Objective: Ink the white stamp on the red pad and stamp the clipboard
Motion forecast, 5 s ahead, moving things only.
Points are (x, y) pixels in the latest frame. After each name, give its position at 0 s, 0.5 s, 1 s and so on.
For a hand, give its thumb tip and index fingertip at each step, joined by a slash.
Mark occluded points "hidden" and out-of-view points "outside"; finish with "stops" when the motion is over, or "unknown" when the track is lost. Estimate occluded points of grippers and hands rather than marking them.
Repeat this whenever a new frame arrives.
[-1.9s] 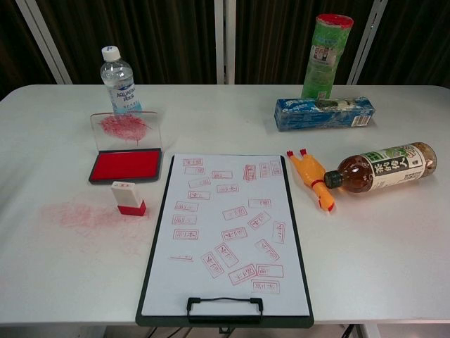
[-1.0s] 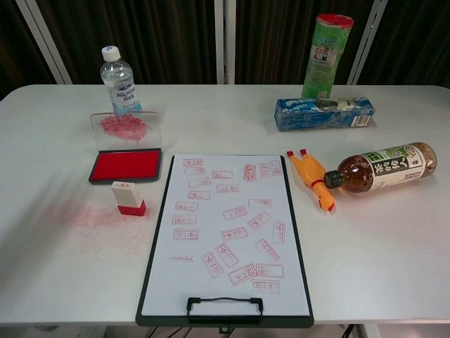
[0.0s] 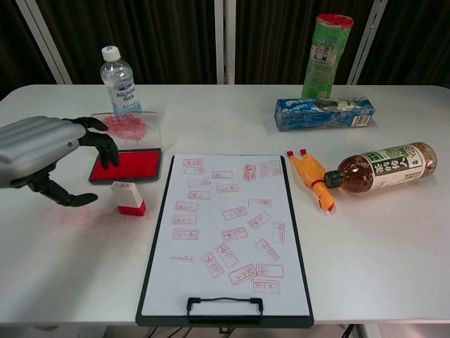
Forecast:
white stamp with red base: (129, 199) (129, 199) (129, 199) (129, 199) (129, 196) (125, 186) (119, 167) (119, 149) (125, 152) (125, 153) (128, 140)
grey and black robot hand: (96, 197)/(116, 165) (119, 200)/(134, 179) (123, 199)/(134, 182) (126, 196)/(135, 183) (127, 195)/(134, 182) (123, 184)/(128, 171) (119, 165)/(121, 151) (119, 147)/(120, 133) (126, 150)/(126, 137) (127, 153)/(126, 139) (128, 140)/(127, 125)

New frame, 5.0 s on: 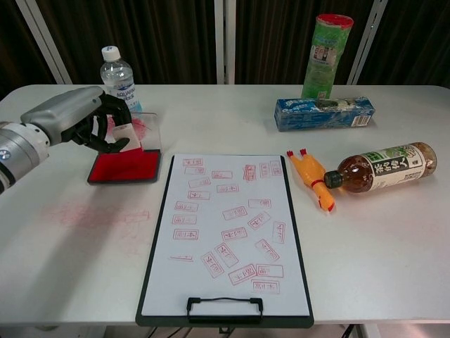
white stamp with red base: (128, 140) (170, 157) (221, 184) (224, 186) (225, 189) (224, 190) (221, 175) (118, 146) (62, 187) (71, 203) (72, 199)
grey and black robot hand: (128, 140)/(127, 125) (170, 156)/(172, 138) (223, 183)/(225, 166) (226, 187)/(228, 170) (228, 191)/(230, 175) (226, 194)/(228, 175) (222, 179)/(224, 159) (118, 149)/(117, 128) (62, 189)/(63, 170) (68, 207)/(73, 186) (62, 207)/(77, 177)

